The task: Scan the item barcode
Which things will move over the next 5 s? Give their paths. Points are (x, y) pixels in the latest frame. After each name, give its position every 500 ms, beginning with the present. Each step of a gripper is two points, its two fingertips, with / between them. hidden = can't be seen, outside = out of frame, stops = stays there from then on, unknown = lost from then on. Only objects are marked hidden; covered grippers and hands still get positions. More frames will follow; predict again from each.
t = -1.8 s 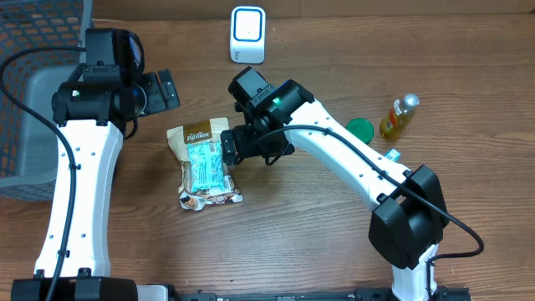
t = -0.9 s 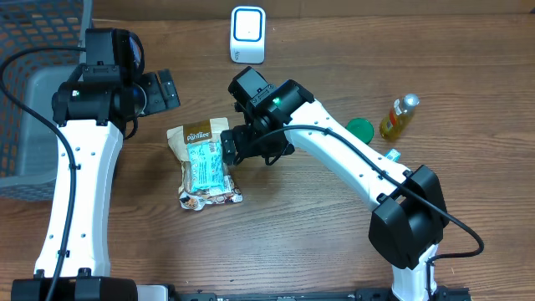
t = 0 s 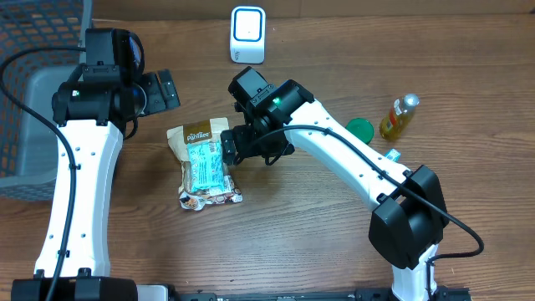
robot's right gripper: (228, 159)/(267, 153) (228, 159)/(267, 153) (228, 159)/(267, 153) (228, 159)/(267, 153) (228, 159)/(267, 153) (228, 159)/(267, 153) (228, 159)/(267, 153) (228, 159)/(267, 153) (227, 158)/(266, 152) (222, 146)/(254, 143) (214, 159)/(240, 158)

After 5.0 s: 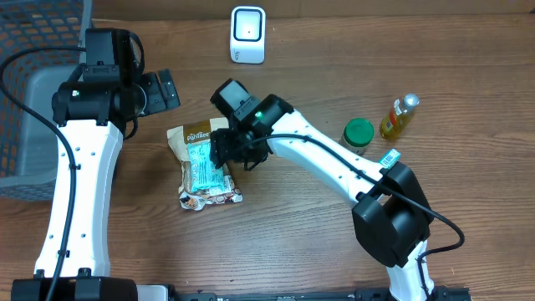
teal packet: (206, 166) (206, 166) (206, 166) (206, 166) (206, 166) (206, 166) (206, 166) (208, 166) (210, 164) (223, 163) (253, 165)
robot's left gripper: (124, 105)/(169, 92) (124, 105)/(169, 92) (124, 105)/(169, 92) (124, 104)/(169, 90) (160, 139)/(201, 127) (174, 181)/(196, 172) (188, 179)/(204, 172) (191, 186)/(207, 179) (202, 182)/(204, 181) (209, 167)/(210, 167) (260, 159)/(260, 159)
robot's right gripper: (214, 159)/(240, 158) (207, 172)/(230, 169) (207, 176)/(233, 172) (293, 58)/(336, 67) (462, 59)/(500, 94) (470, 60)/(506, 96) stops

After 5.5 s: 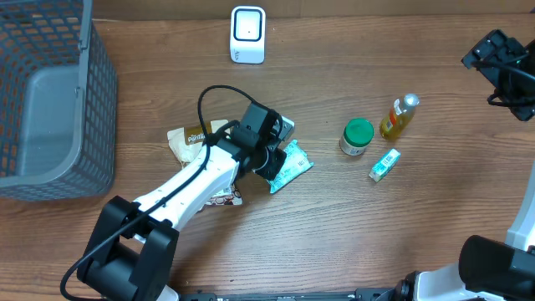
robot's left gripper: (268, 155)/(280, 162) (253, 154)/(273, 159) (257, 171)/(277, 174) (256, 170)/(278, 174) (254, 170)/(275, 173) (257, 168)/(276, 171) (264, 170)/(277, 173) (271, 171)/(272, 171) (270, 172)/(270, 172) (267, 165)/(268, 165) (268, 165)/(268, 165)

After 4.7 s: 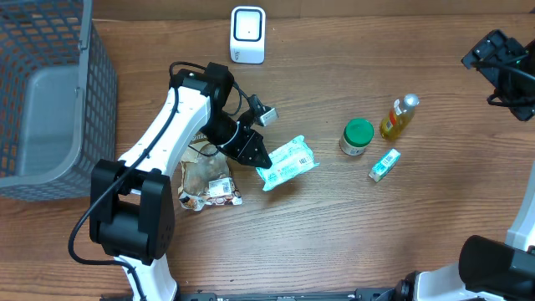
teal packet: (288, 163) (285, 164) (280, 102) hidden hidden hidden (232, 7) (236, 13) (239, 16) (241, 20) hidden
robot's left gripper: (268, 164)/(268, 165) (267, 167)/(268, 167) (258, 109)/(259, 109) outside outside outside (224, 5)/(224, 5) (226, 12)/(226, 12) (229, 23)/(229, 23) (230, 28)/(230, 28) (254, 29)/(254, 29)

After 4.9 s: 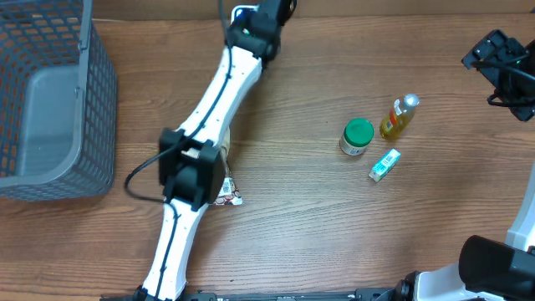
teal packet: hidden hidden (309, 122) (318, 137) (322, 143) (328, 144) (335, 146) stops
beige and brown snack pouch: (205, 165) (205, 165) (205, 165) (205, 165) (205, 165) (205, 165) (205, 165) (205, 165) (205, 165) (208, 162) (214, 157)
robot's left gripper: (249, 28)/(249, 29) (272, 78)/(273, 79) (308, 132)/(310, 132) (315, 139)/(323, 141) (306, 118)/(306, 118) (317, 140)/(317, 140) (311, 121)/(312, 121) (231, 68)/(233, 68) (198, 117)/(199, 117) (170, 169)/(171, 169) (188, 198)/(191, 197)

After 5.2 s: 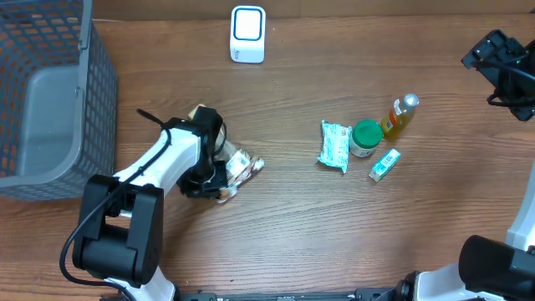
beige and brown snack pouch: (217, 155) (206, 171) (206, 171) (206, 171) (205, 171) (205, 167) (209, 167) (221, 168) stops
robot's left gripper: (211, 196)/(215, 196) (230, 171)/(238, 171) (178, 164)/(207, 162) (168, 174)/(201, 169) (174, 177)/(204, 172) (193, 176)/(202, 174) (196, 175)/(203, 173) (190, 175)/(217, 170) (181, 166)/(211, 161) (177, 170)/(212, 164) (186, 173)/(211, 169)

